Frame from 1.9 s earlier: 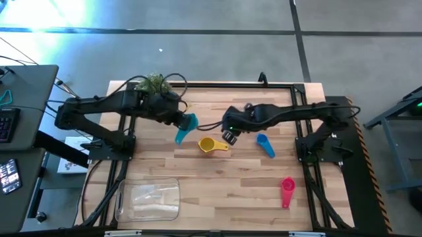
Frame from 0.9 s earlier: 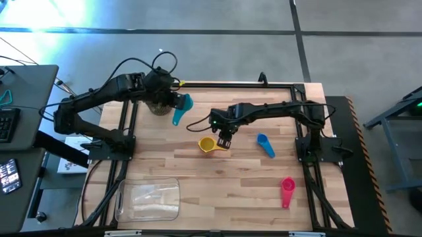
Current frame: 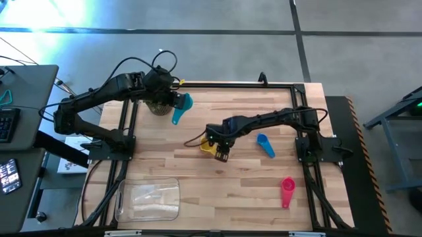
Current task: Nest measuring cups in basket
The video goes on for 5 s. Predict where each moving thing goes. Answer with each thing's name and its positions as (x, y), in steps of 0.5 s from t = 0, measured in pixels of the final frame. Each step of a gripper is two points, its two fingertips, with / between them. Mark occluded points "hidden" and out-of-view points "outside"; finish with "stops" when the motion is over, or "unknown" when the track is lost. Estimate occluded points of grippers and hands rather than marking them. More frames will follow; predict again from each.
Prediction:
teal measuring cup: (183, 107) (183, 108) (185, 114) (189, 120) (200, 127) (208, 136) (210, 143) (208, 145) stops
robot's left gripper: (180, 100)/(180, 100) (181, 101)/(181, 101) (183, 108)/(183, 108) (185, 114)/(186, 114) (196, 123)/(196, 122) (203, 134)/(203, 134) (205, 140)/(205, 140) (202, 141)/(202, 141) (201, 143)/(201, 143) stops
robot's right gripper: (221, 151)/(222, 147) (214, 158)/(216, 153) (213, 150)/(215, 146) (221, 121)/(223, 116) (240, 90)/(243, 86) (252, 88)/(255, 83) (254, 88)/(256, 83) stops

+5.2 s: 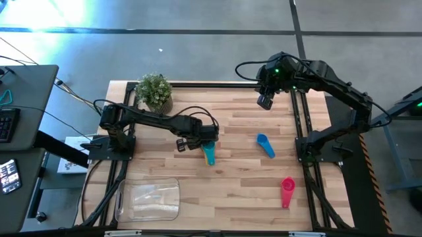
robot's left gripper: (199, 145)/(203, 144) (198, 144)/(202, 143) (195, 127)/(199, 128) (186, 108)/(189, 110) (182, 103)/(185, 106) (181, 102)/(183, 105) (179, 101)/(181, 104) (177, 102)/(180, 105) stops
robot's right gripper: (255, 90)/(258, 85) (258, 93)/(260, 88) (256, 105)/(259, 101) (245, 122)/(249, 120) (219, 131)/(222, 129) (204, 137)/(207, 135) (211, 148)/(214, 146) (217, 156)/(221, 154) (216, 158)/(219, 156) (215, 160)/(218, 158) (225, 164)/(229, 162)

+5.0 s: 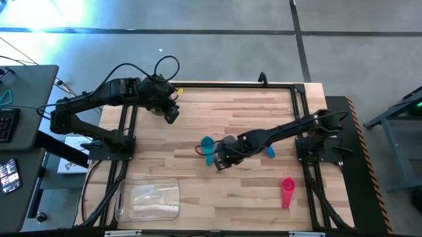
pink measuring cup: (288, 190) (288, 190) (288, 190) (288, 190) (288, 190) (288, 190) (288, 191) (280, 187) (261, 170) (240, 147) (226, 133)
robot's left gripper: (176, 103)/(178, 106) (176, 103)/(179, 106) (176, 103)/(179, 106) (176, 103)/(179, 105) (176, 103)/(179, 105) (176, 103)/(179, 105) (176, 102)/(179, 104) (176, 102)/(179, 104) (174, 102)/(177, 104) (166, 98)/(169, 100) (163, 97)/(166, 100)
robot's right gripper: (223, 164)/(227, 162) (252, 160)/(257, 157) (274, 164)/(279, 162) (283, 177)/(288, 175) (280, 185)/(284, 184) (282, 188)/(286, 187) (283, 188)/(284, 187) (277, 187)/(277, 187) (254, 167)/(254, 167) (231, 143)/(231, 143) (219, 125)/(219, 125)

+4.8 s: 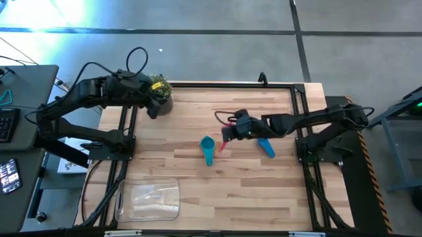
pink measuring cup: (228, 134) (222, 133) (216, 132) (212, 136) (211, 146) (210, 148) stops
robot's right gripper: (223, 132)/(223, 132) (215, 120)/(215, 120) (211, 116)/(211, 116) (208, 134)/(208, 134) (206, 145)/(207, 145) (204, 147)/(204, 147) (203, 147)/(205, 146) (202, 144)/(205, 143) (216, 154)/(219, 152) (218, 157)/(221, 155) (215, 159)/(218, 157)

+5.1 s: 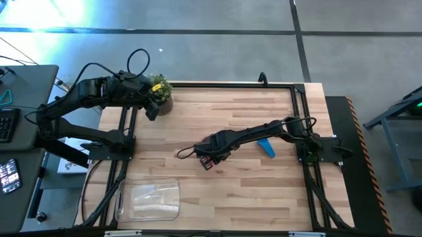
blue measuring cup: (265, 144) (265, 144) (265, 144) (265, 144) (265, 144) (265, 144) (265, 144) (262, 146) (245, 142) (229, 131) (219, 131)
robot's right gripper: (217, 159)/(220, 157) (229, 150)/(231, 148) (241, 128)/(244, 125) (260, 126)/(262, 124) (268, 135)/(272, 133) (266, 137)/(269, 134) (265, 139)/(269, 137) (263, 139)/(264, 139) (246, 141)/(246, 141) (232, 126)/(232, 126) (227, 119)/(227, 119)

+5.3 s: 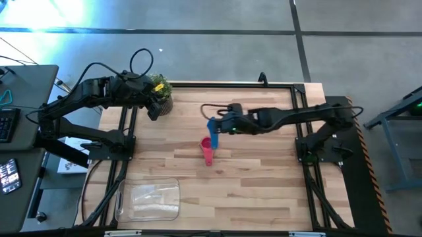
blue measuring cup: (214, 132) (206, 144) (207, 146) stops
robot's left gripper: (163, 97)/(165, 100) (162, 97)/(165, 100) (162, 98)/(165, 101) (161, 99)/(163, 102) (161, 99)/(163, 102) (160, 99)/(162, 102) (155, 97)/(157, 100) stops
robot's right gripper: (218, 125)/(218, 125) (211, 139)/(211, 139) (212, 143)/(212, 143) (211, 143)/(212, 143) (211, 143)/(212, 143) (208, 143)/(212, 143) (208, 127)/(211, 125) (223, 109)/(226, 106) (246, 98)/(249, 95) (263, 110)/(267, 109) (265, 129)/(268, 128)

